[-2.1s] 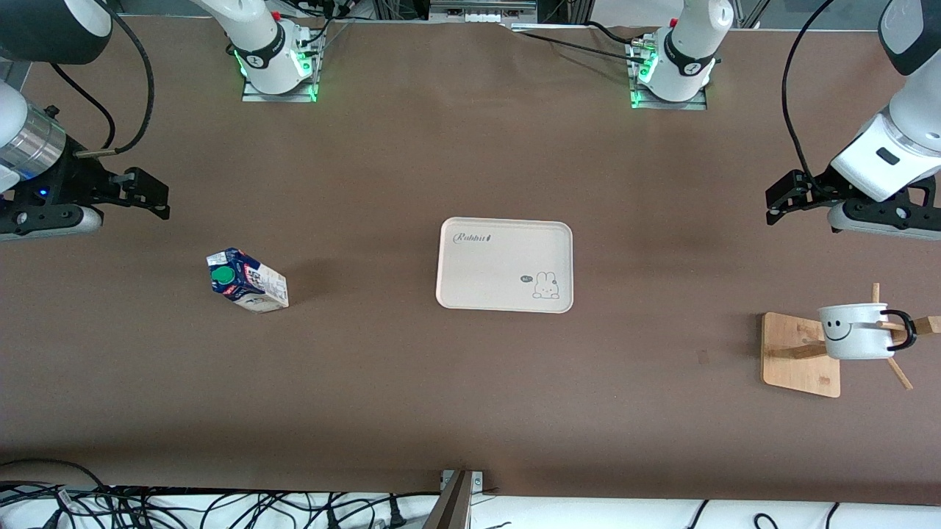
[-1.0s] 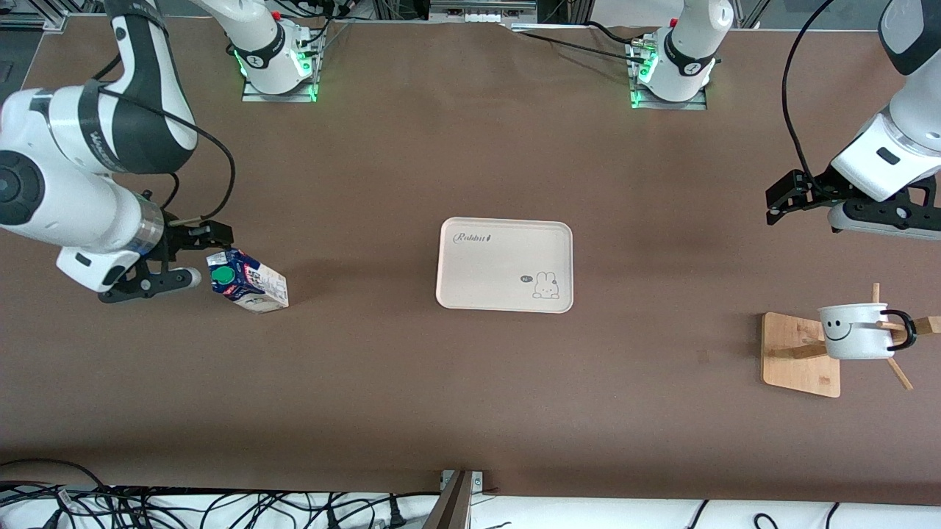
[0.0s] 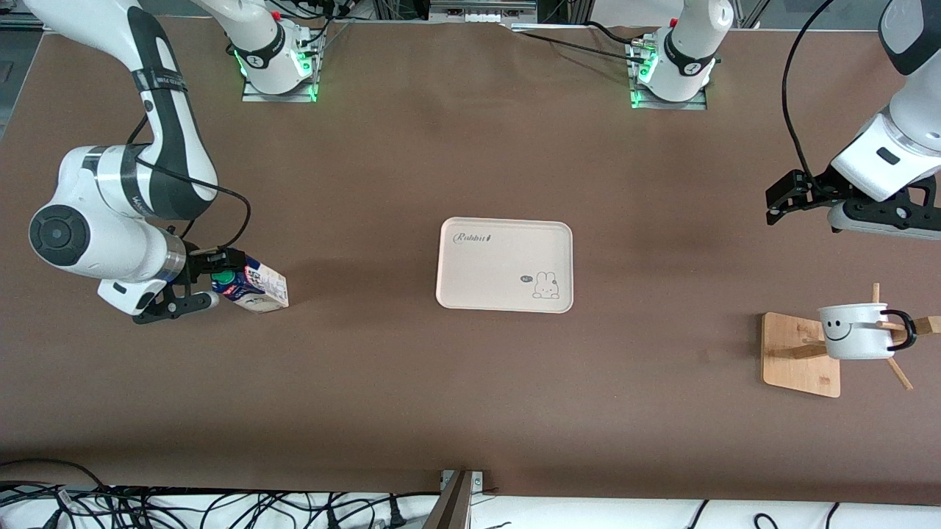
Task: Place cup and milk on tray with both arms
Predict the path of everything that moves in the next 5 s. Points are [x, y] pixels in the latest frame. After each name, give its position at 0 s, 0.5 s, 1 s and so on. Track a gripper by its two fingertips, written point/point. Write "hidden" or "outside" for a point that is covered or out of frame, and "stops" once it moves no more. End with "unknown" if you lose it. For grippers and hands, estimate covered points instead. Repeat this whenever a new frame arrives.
blue and white milk carton: [249, 281] [249, 281] [253, 282] [316, 274] [403, 259] [458, 251] stops
robot's left gripper: [770, 220]/[830, 228] [770, 220]/[830, 228] [770, 220]/[830, 228] [771, 220]/[830, 228] [770, 220]/[830, 228] [770, 220]/[830, 228] [772, 220]/[832, 228] [775, 228]/[834, 234] [774, 251]/[831, 256] [772, 284]/[823, 279] [806, 287]/[854, 276]
robot's right gripper: [195, 277]/[239, 266] [204, 274]/[240, 265] [214, 273]/[238, 268] [284, 258]/[310, 256] [398, 223]/[424, 225] [438, 228]/[463, 231] [444, 232]/[468, 235] [437, 235]/[479, 241] [358, 240]/[406, 251] [181, 218]/[233, 220] [125, 182]/[180, 179]

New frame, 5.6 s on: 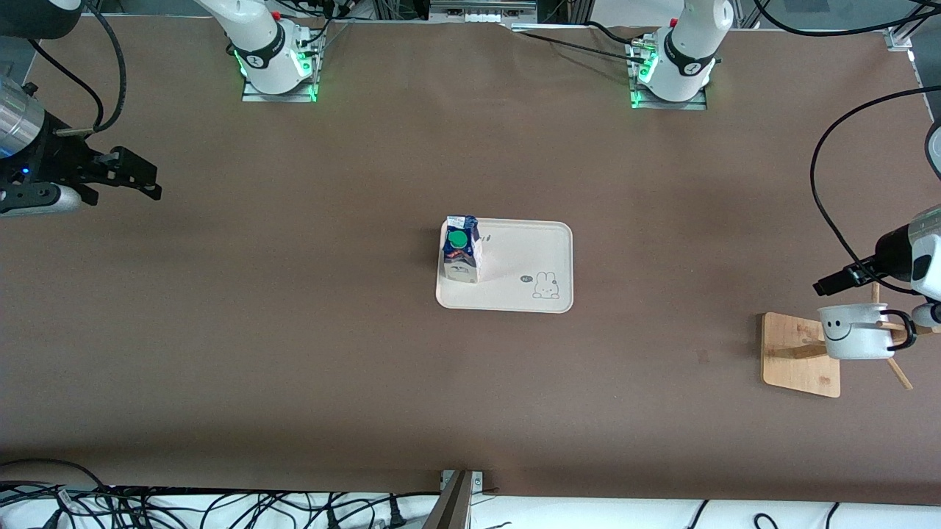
white smiley mug: [860, 331] [860, 331] [860, 331] [860, 331] [860, 331] [862, 334] [863, 338] [861, 333] [857, 325] [849, 317] [827, 316]
robot's left gripper: [818, 289]/[863, 272] [812, 290]/[855, 270] [808, 282]/[852, 262] [823, 305]/[866, 285] [815, 306]/[847, 281] [820, 327]/[844, 300] [826, 337]/[840, 321] [823, 325]/[831, 316] [823, 320]/[826, 317] [816, 311]/[819, 309] [794, 307]/[798, 305]
robot's right gripper: [98, 199]/[156, 194] [87, 202]/[147, 198] [80, 205]/[140, 202] stops

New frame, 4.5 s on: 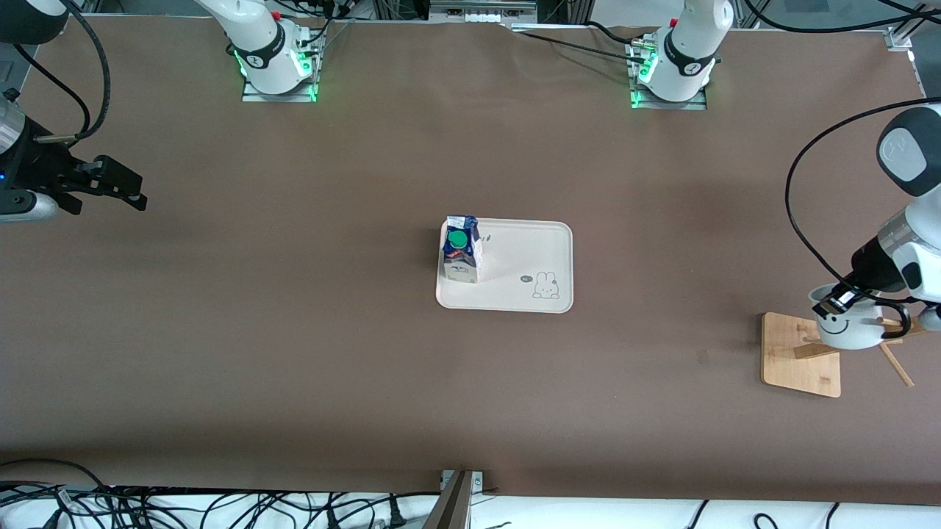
white smiley mug: [851, 317] [831, 316] [767, 312] [672, 305] [576, 298] [557, 281] [552, 266] hidden hidden hidden hidden
robot's left gripper: [818, 312]/[821, 309] [797, 307]/[800, 305] [734, 297]/[738, 295] [639, 292]/[644, 292] [559, 279]/[563, 279] [534, 271]/[538, 271] [530, 252]/[534, 252] [521, 241]/[525, 240] [524, 236]/[528, 235] [520, 234]/[540, 232] [510, 240]/[550, 236]

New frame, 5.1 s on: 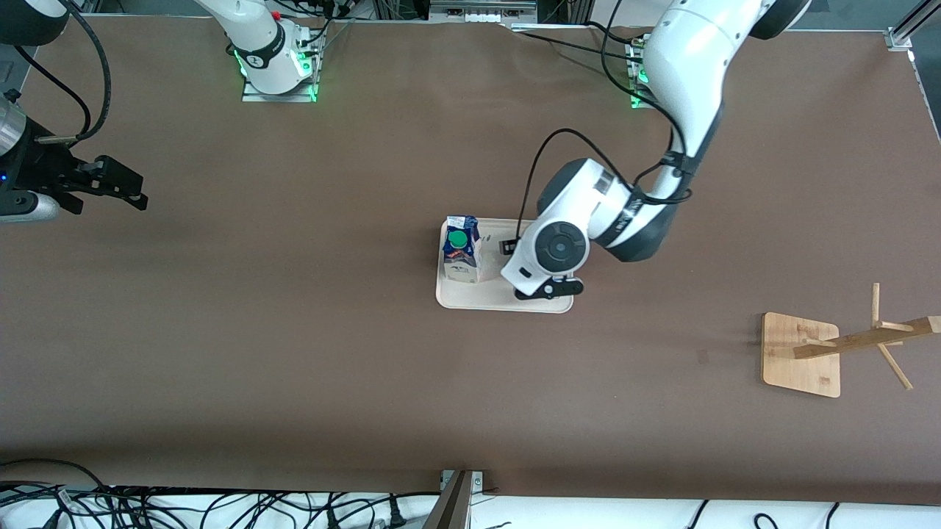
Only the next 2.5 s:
robot's left gripper: [514, 243]/[555, 239] [557, 253]/[602, 252] [601, 265]/[654, 262] [686, 242]/[748, 242] [744, 217]/[804, 219] [764, 208]/[822, 210]

